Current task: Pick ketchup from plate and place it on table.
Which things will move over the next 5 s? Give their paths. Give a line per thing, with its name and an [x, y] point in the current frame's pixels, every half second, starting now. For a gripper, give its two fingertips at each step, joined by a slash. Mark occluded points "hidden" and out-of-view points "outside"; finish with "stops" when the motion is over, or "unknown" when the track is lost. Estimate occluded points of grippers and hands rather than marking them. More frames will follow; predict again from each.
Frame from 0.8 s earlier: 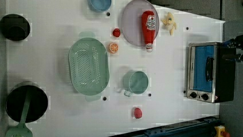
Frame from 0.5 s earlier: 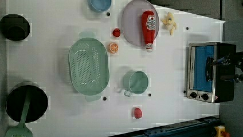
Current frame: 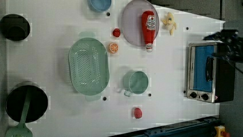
red plush ketchup bottle: [149, 30] [149, 30] [149, 29] [149, 29] [150, 28] [153, 29] [157, 29] [177, 30] [193, 41] [179, 63] [169, 70]
black robot gripper: [203, 39]/[212, 55] [171, 34]/[181, 45] [152, 33]/[163, 39] [148, 31]/[158, 36] [145, 29]/[152, 32] [146, 29]/[154, 32] [149, 30]/[156, 32] [168, 31]/[175, 33] [182, 41]/[189, 43] [171, 63]/[177, 63] [161, 69]/[167, 69]

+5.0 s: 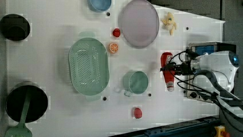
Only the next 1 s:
red plush ketchup bottle: [168, 70] [164, 72] [160, 73]
black robot gripper: [160, 70]/[167, 69] [176, 64]/[184, 70] [193, 59]/[202, 71]

